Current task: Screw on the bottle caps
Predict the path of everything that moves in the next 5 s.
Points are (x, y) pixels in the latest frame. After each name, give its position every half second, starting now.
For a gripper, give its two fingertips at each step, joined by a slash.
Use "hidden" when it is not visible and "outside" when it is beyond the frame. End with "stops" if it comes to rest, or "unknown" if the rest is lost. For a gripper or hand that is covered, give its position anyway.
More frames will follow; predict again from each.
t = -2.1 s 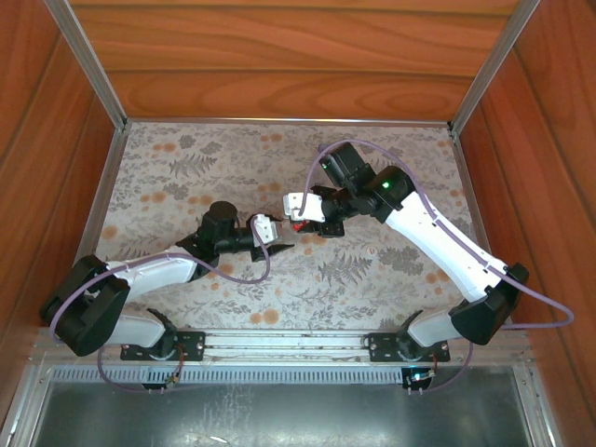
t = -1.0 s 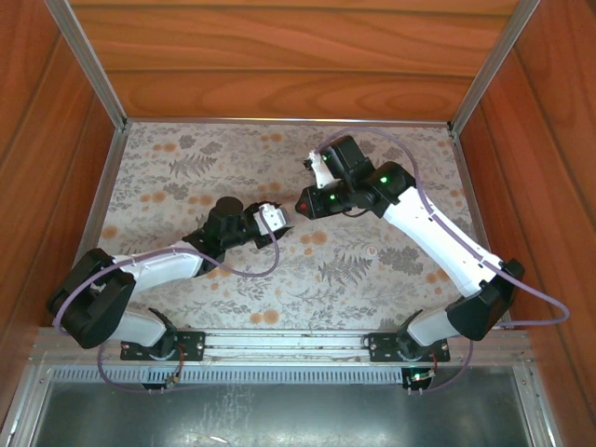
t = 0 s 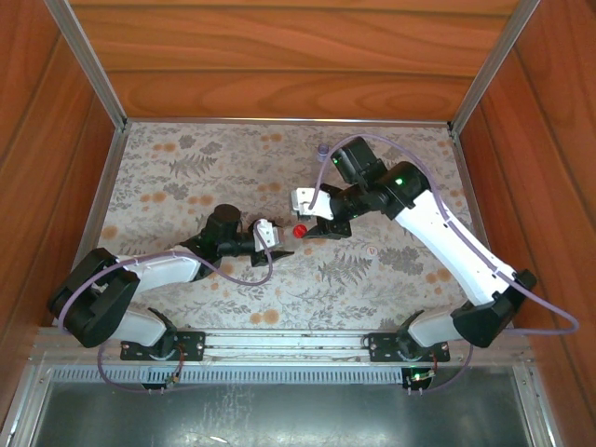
clear bottle with orange label: (282, 240) (281, 240) (280, 240) (279, 238) (280, 233) (277, 228) (268, 204) (255, 177) (242, 161) stops
red cap: (299, 231) (297, 230) (296, 229) (294, 226) (297, 221) (293, 216) (276, 185) (255, 153) (240, 137) stops
robot's left gripper: (290, 233)/(293, 252) (289, 233)/(291, 252) (289, 233)/(291, 253) (288, 231)/(290, 250) (286, 226)/(290, 244) (282, 223)/(287, 241) (268, 208)/(278, 222) (253, 165)/(267, 174) (241, 154)/(256, 161) (236, 155)/(261, 167) (233, 168)/(262, 182)
robot's right gripper: (304, 238)/(301, 217) (300, 240)/(294, 223) (299, 237)/(295, 226) (294, 235)/(294, 224) (291, 226)/(297, 219) (286, 225)/(301, 212) (288, 222)/(304, 201) (279, 222)/(299, 197) (275, 218)/(297, 193) (277, 222)/(299, 198) (291, 215)/(317, 195)

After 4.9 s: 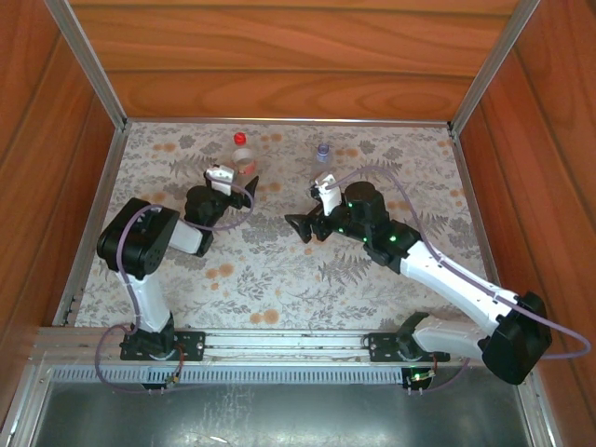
small bluish clear bottle: (320, 166) (320, 166) (320, 166) (320, 166) (321, 165) (319, 173) (312, 195) (305, 216) (303, 226) (302, 233) (301, 240)
robot's left gripper: (231, 164)/(259, 178) (262, 178)/(289, 196) (291, 163)/(316, 180) (306, 155)/(330, 171) (317, 152)/(335, 165) (320, 156)/(333, 165) (318, 166)/(329, 176) (306, 204)/(315, 217) (303, 226)/(309, 241) stops
robot's right gripper: (287, 216)/(312, 196) (313, 218)/(342, 201) (327, 223)/(358, 208) (331, 224)/(362, 209) (334, 222)/(365, 208) (336, 222)/(367, 209) (336, 225)/(368, 214) (345, 231)/(376, 229) (364, 245)/(386, 248) (366, 249)/(381, 252) (366, 249)/(377, 252)

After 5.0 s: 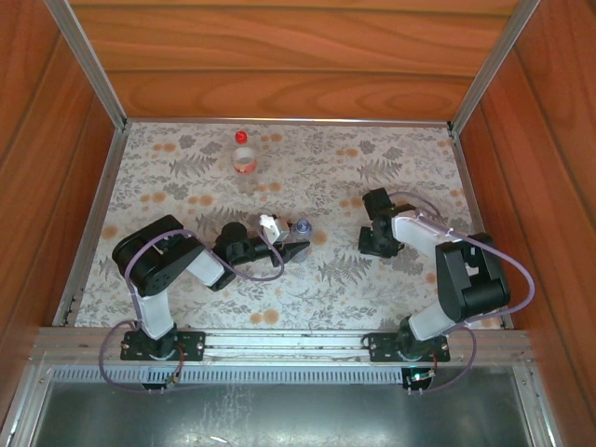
robot's right gripper: (366, 250)/(377, 252) (364, 245)/(375, 247) (336, 227)/(349, 225) (312, 220)/(324, 214) (303, 228)/(315, 222) (301, 226)/(312, 221) (300, 228)/(311, 221) (295, 230)/(312, 220) (298, 227)/(316, 218) (298, 227)/(313, 219) (300, 227)/(311, 221)

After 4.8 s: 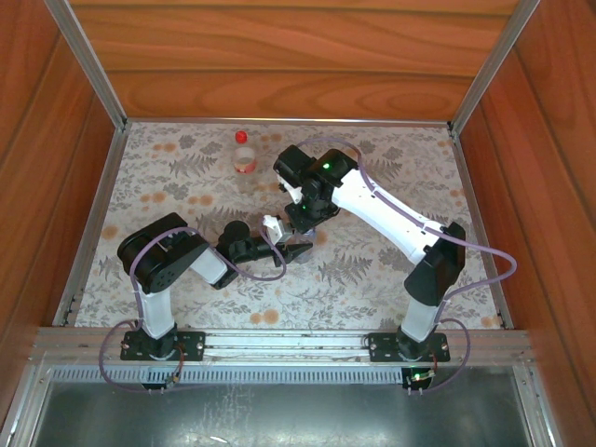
robot's right gripper: (298, 228)/(311, 221) (300, 227)/(310, 221) (300, 227)/(310, 221) (302, 225)/(312, 220) (297, 224)/(319, 215) (308, 219)/(318, 217) (305, 216)/(310, 216) (304, 215)/(312, 214) (306, 215)/(309, 214) (309, 228)/(312, 227) (307, 215)/(315, 215)

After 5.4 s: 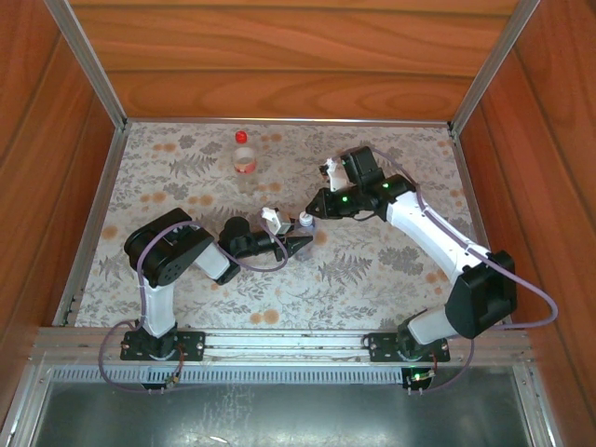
small bluish clear bottle: (304, 237) (303, 239) (302, 245) (300, 252) (299, 258) (299, 260) (298, 252) (298, 242) (298, 243) (299, 260) (298, 262)
white cap: (305, 218) (305, 221) (305, 226) (306, 234) (306, 242) (306, 242) (307, 235) (307, 227) (308, 228) (308, 245) (306, 245)
robot's left gripper: (306, 223)/(312, 237) (306, 222)/(312, 236) (306, 231)/(310, 246) (307, 244)/(308, 260) (307, 246)/(307, 263) (307, 247)/(307, 263) (306, 239)/(308, 255) (302, 224)/(310, 239) (302, 226)/(309, 242) (307, 247)/(308, 264) (306, 249)/(306, 266)
robot's right gripper: (306, 212)/(309, 212) (308, 224)/(310, 224) (307, 227)/(322, 213) (313, 250)/(311, 228) (308, 250)/(305, 232) (307, 250)/(305, 237) (306, 242)/(306, 232) (304, 226)/(313, 222) (300, 230)/(320, 217) (313, 254)/(313, 231) (308, 257)/(305, 239)

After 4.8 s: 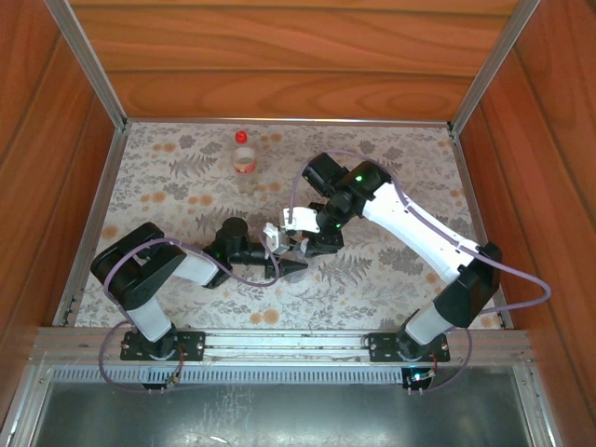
small bluish clear bottle: (298, 262) (297, 263) (297, 259) (296, 249) (296, 248) (295, 245) (296, 240) (300, 236) (300, 235) (298, 228) (308, 185)
white cap: (306, 245) (305, 246) (305, 243) (302, 231) (303, 230) (300, 232) (300, 224) (302, 219) (301, 218) (301, 208) (310, 165)
robot's left gripper: (306, 249)/(307, 266) (306, 250)/(306, 266) (305, 245)/(306, 262) (300, 233)/(305, 249) (298, 228)/(306, 252) (299, 229)/(306, 249) (299, 229)/(304, 243) (304, 225)/(308, 238) (303, 226)/(307, 239) (293, 215)/(306, 245) (271, 223)/(289, 251)
robot's right gripper: (308, 256)/(305, 237) (307, 254)/(305, 242) (306, 250)/(306, 239) (299, 236)/(306, 228) (300, 235)/(308, 228) (297, 237)/(309, 227) (296, 235)/(316, 216) (292, 238)/(310, 220) (288, 230)/(301, 218) (289, 223)/(302, 212) (300, 171)/(316, 162)

